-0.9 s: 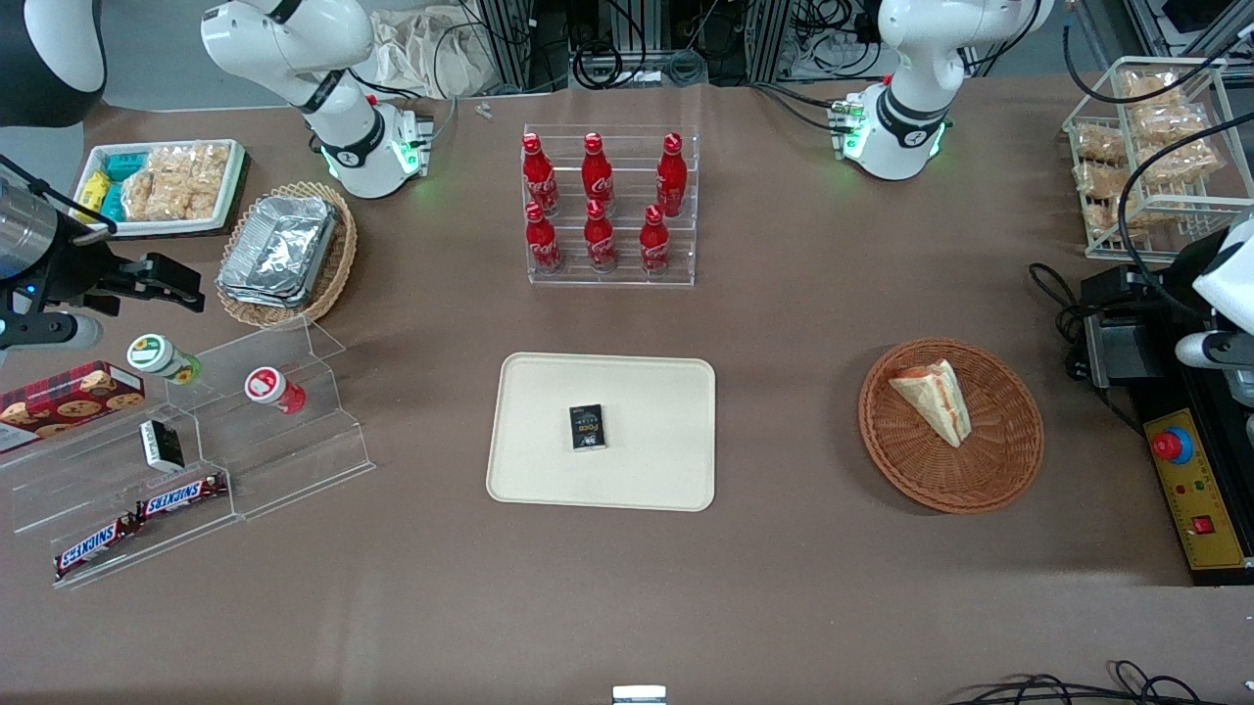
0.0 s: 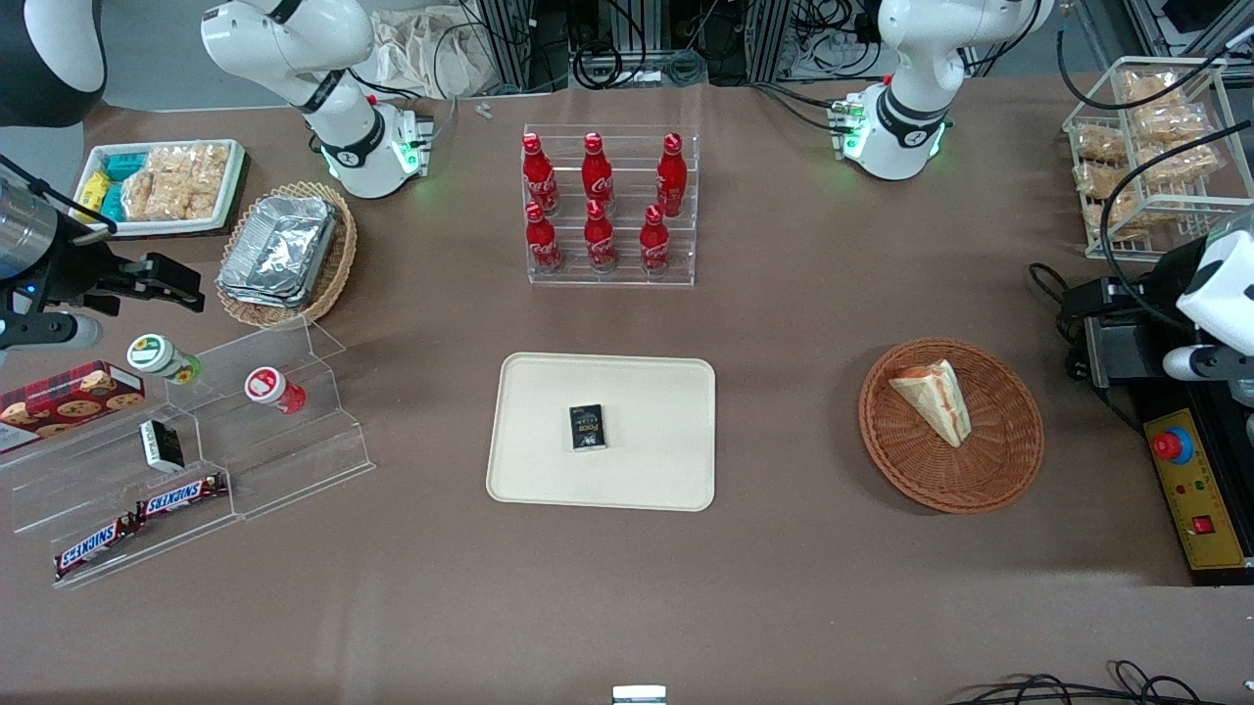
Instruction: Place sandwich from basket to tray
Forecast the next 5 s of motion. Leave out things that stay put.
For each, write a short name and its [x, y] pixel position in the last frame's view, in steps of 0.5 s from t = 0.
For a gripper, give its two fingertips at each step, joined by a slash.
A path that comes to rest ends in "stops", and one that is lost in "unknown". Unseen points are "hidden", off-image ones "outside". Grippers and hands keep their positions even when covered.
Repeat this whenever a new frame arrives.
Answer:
wrapped triangular sandwich: [935, 400] [935, 400] [935, 400] [935, 400] [935, 400] [935, 400] [935, 400] [942, 391] [976, 359] [1027, 332] [917, 345]
gripper: [1066, 325]/[1144, 322] [1040, 337]/[1113, 334] [1003, 389]/[1063, 372] [969, 396]/[1015, 368] [945, 408]/[981, 380] [937, 408]/[968, 382] [935, 407]/[958, 387] [937, 400]/[944, 394] [985, 356]/[991, 351] [1048, 323]/[1056, 319] [927, 326]/[937, 325]

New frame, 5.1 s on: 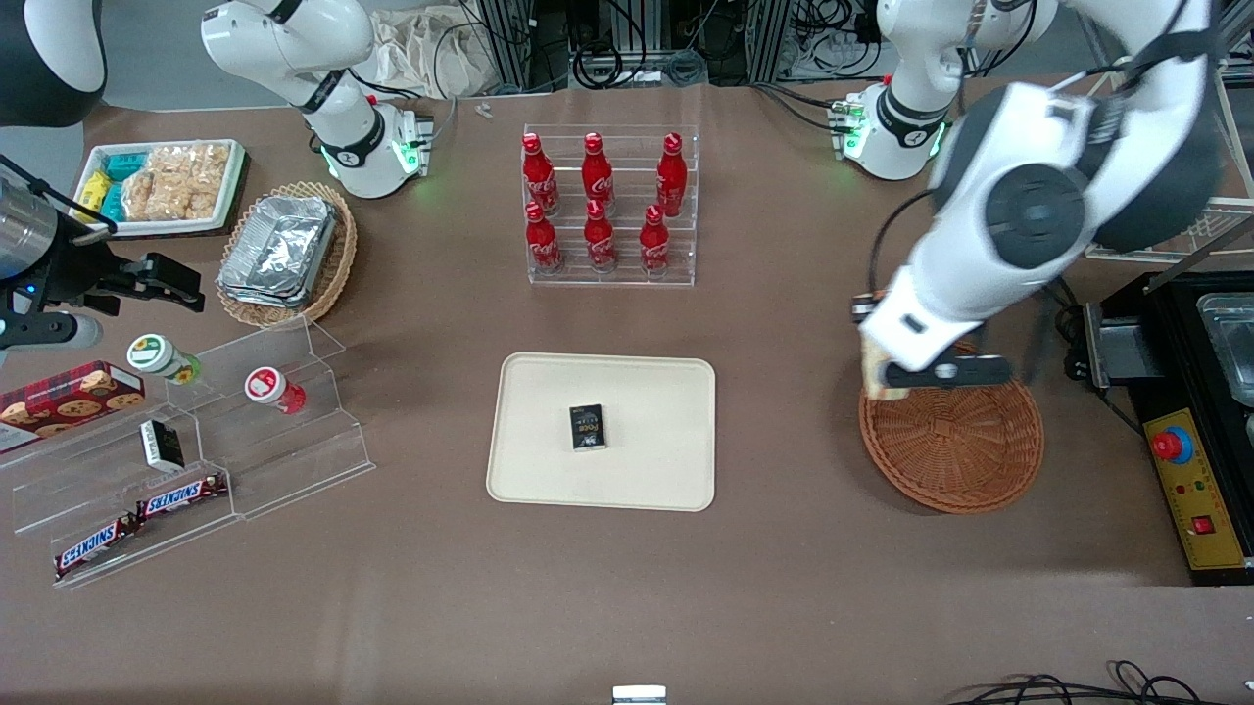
wrapped triangular sandwich: [882, 349] [776, 398] hidden hidden hidden hidden hidden [690, 421] stops
gripper: [887, 329]/[897, 329] [772, 376]/[780, 377] [713, 407]/[720, 408] [698, 420]/[705, 420] [681, 419]/[722, 423] [674, 420]/[728, 424] [674, 420]/[728, 424] [674, 422]/[728, 425] [674, 423]/[728, 426] [684, 420]/[739, 422] [761, 400]/[824, 405]

